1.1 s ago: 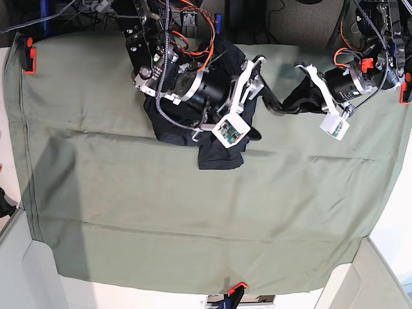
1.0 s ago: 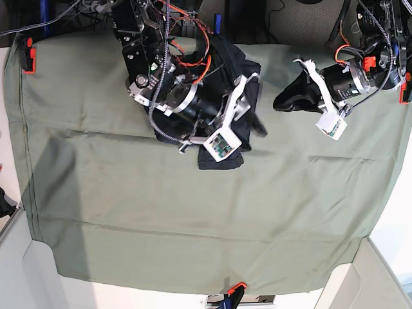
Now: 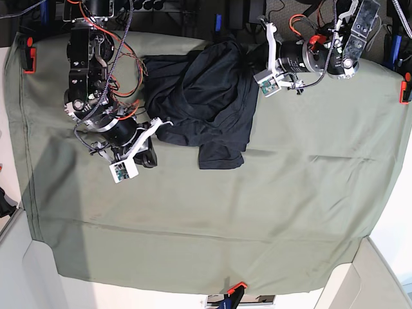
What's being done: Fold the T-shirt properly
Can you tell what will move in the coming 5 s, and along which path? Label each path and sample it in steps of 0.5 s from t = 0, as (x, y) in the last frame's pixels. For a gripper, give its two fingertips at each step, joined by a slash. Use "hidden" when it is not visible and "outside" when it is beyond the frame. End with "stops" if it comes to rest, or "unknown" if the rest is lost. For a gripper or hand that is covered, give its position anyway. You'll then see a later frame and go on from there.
black T-shirt: (206, 103) (205, 108) (221, 122) (216, 124) (219, 124) (220, 125) (224, 131) (228, 137) (233, 133) (236, 127) (236, 127)
robot's left gripper: (242, 58)/(242, 57) (249, 103)/(248, 101) (267, 150)/(266, 149) (246, 163)/(245, 161) (288, 157)/(287, 155) (255, 101)/(255, 100) (244, 144)/(243, 143) (257, 151)/(256, 150) (285, 112)/(284, 111) (312, 112)/(311, 111) (377, 82)/(376, 81)
robot's right gripper: (151, 168)/(150, 168) (151, 168)/(150, 168) (149, 166)/(149, 166) (155, 140)/(154, 140) (194, 120)/(194, 120) (153, 145)/(153, 145) (159, 139)/(159, 139) (165, 138)/(165, 138) (224, 106)/(223, 106) (205, 112)/(205, 112) (123, 103)/(123, 103)

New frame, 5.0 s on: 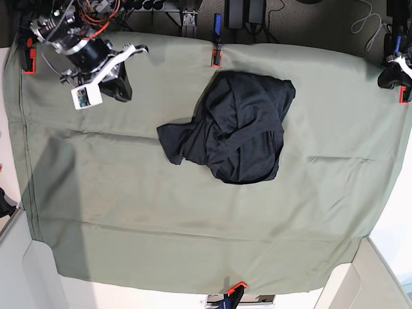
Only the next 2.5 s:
robot's left gripper: (377, 82)/(376, 81) outside outside outside outside unknown
robot's right gripper: (123, 103)/(123, 103) (102, 8)/(101, 8) outside outside outside unknown

